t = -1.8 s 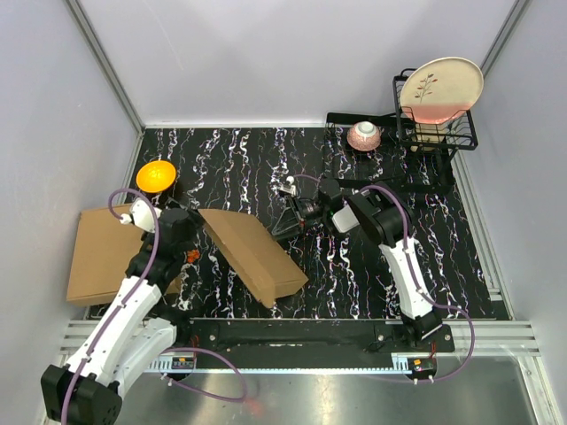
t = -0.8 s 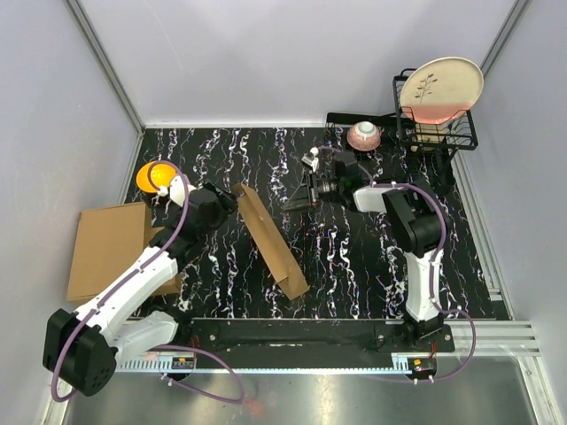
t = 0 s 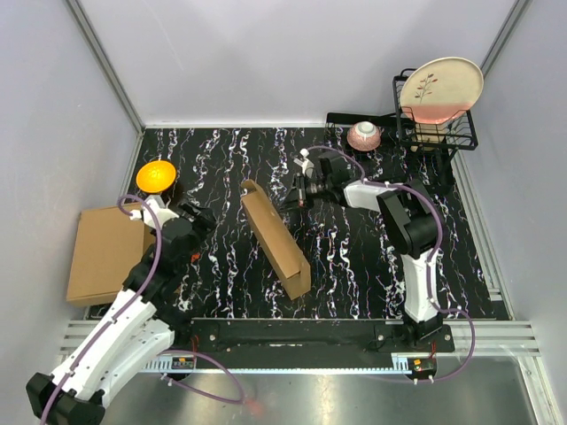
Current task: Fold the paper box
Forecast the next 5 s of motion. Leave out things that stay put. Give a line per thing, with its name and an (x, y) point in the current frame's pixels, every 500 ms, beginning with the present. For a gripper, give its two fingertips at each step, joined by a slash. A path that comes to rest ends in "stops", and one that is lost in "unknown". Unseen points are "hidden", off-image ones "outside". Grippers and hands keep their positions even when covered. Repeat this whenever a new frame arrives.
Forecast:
brown paper box: (276, 239) (267, 246) (267, 246) (267, 246) (267, 246) (267, 246) (267, 246) (267, 246) (269, 242) (275, 234) (284, 233)
robot's left gripper: (192, 224)/(209, 208) (201, 238)/(218, 224) (175, 224)/(198, 206) (181, 193)/(209, 185) (188, 183)/(216, 180) (203, 188)/(229, 197) (213, 197)/(234, 207) (216, 189)/(235, 200) (222, 190)/(231, 196) (228, 196)/(228, 196) (235, 203)/(235, 203)
robot's right gripper: (278, 211)/(278, 211) (266, 232)/(266, 232) (268, 235)/(268, 235) (302, 172)/(310, 175) (312, 223)/(327, 220) (318, 233)/(333, 230) (320, 232)/(335, 227) (319, 233)/(334, 227) (318, 234)/(333, 228) (319, 233)/(333, 228) (328, 226)/(344, 221)

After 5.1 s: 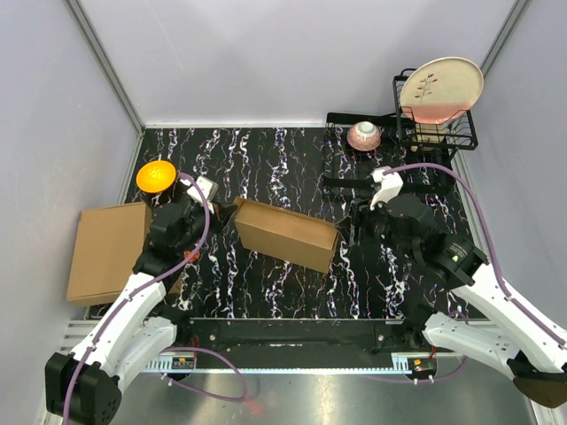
brown paper box: (286, 235) (287, 234) (287, 234) (290, 232) (295, 233) (297, 231) (299, 230) (299, 230) (300, 229) (302, 228) (305, 226)
robot's left gripper: (236, 204)/(236, 204) (236, 204)/(236, 204) (236, 204)/(236, 204) (240, 205)/(240, 205) (243, 208)/(243, 208) (243, 209)/(243, 209) (246, 210)/(246, 210) (245, 209)/(245, 209) (245, 209)/(245, 209) (250, 207)/(250, 207) (254, 205)/(254, 205)
robot's right gripper: (336, 225)/(354, 220) (337, 239)/(354, 233) (340, 233)/(353, 229) (345, 225)/(346, 225) (349, 220)/(349, 220) (349, 217)/(349, 217) (353, 213)/(353, 213) (350, 211)/(350, 211) (352, 213)/(352, 213) (356, 211)/(356, 211) (358, 210)/(358, 210)

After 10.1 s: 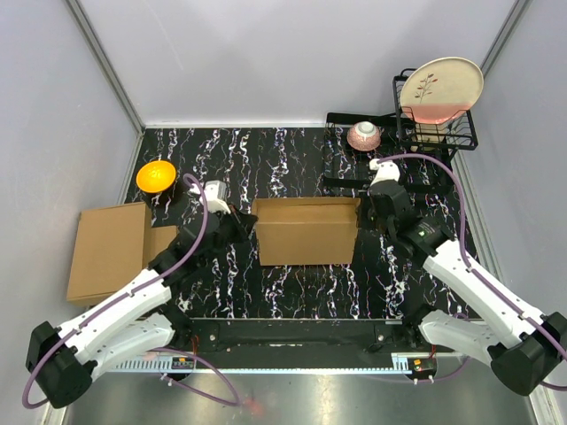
robot's left gripper: (256, 217)/(256, 217) (258, 220)/(258, 220) (258, 221)/(258, 221) (259, 223)/(259, 223) (259, 223)/(259, 223) (258, 224)/(258, 224) (256, 225)/(258, 225) (249, 226)/(255, 226) (242, 221)/(258, 222) (247, 216)/(255, 217) (246, 210)/(256, 211)
robot's right gripper: (358, 211)/(358, 211) (360, 217)/(365, 216) (363, 216)/(363, 216) (362, 223)/(362, 223) (369, 207)/(383, 208) (361, 214)/(374, 214) (363, 212)/(364, 212) stops

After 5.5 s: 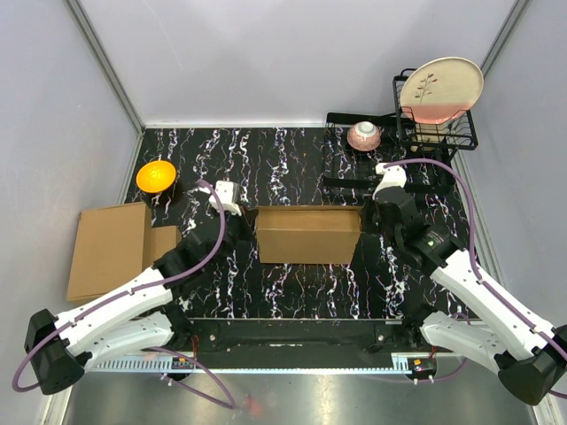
robot's left gripper: (256, 208)/(256, 208) (257, 211)/(257, 211) (258, 216)/(258, 216) (258, 222)/(258, 222) (257, 223)/(257, 223) (257, 223)/(257, 223) (255, 224)/(256, 224) (230, 234)/(251, 235) (212, 216)/(226, 215) (266, 205)/(267, 205) (269, 217)/(269, 217)
robot's right gripper: (362, 212)/(362, 212) (361, 213)/(361, 213) (360, 215)/(360, 215) (359, 218)/(359, 218) (361, 228)/(373, 229) (365, 200)/(365, 200) (340, 215)/(340, 215) stops

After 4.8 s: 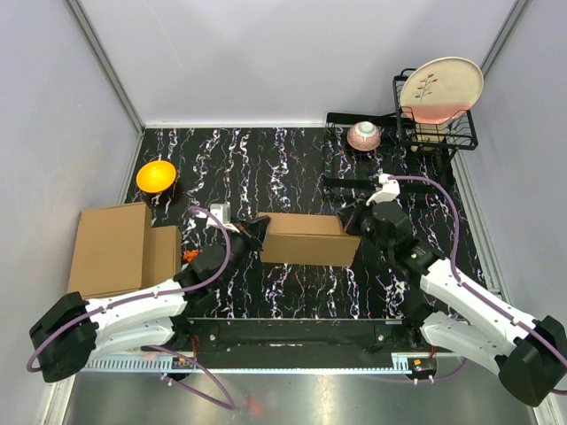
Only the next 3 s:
robot's left gripper: (269, 219)/(269, 219) (268, 217)/(268, 217) (268, 216)/(268, 216) (269, 215)/(269, 215) (263, 234)/(263, 234) (266, 256)/(266, 256) (250, 254)/(255, 256)
robot's right gripper: (338, 212)/(338, 212) (350, 221)/(350, 221) (355, 223)/(355, 223) (352, 227)/(352, 227) (348, 237)/(348, 237) (346, 249)/(346, 249) (354, 252)/(358, 253)

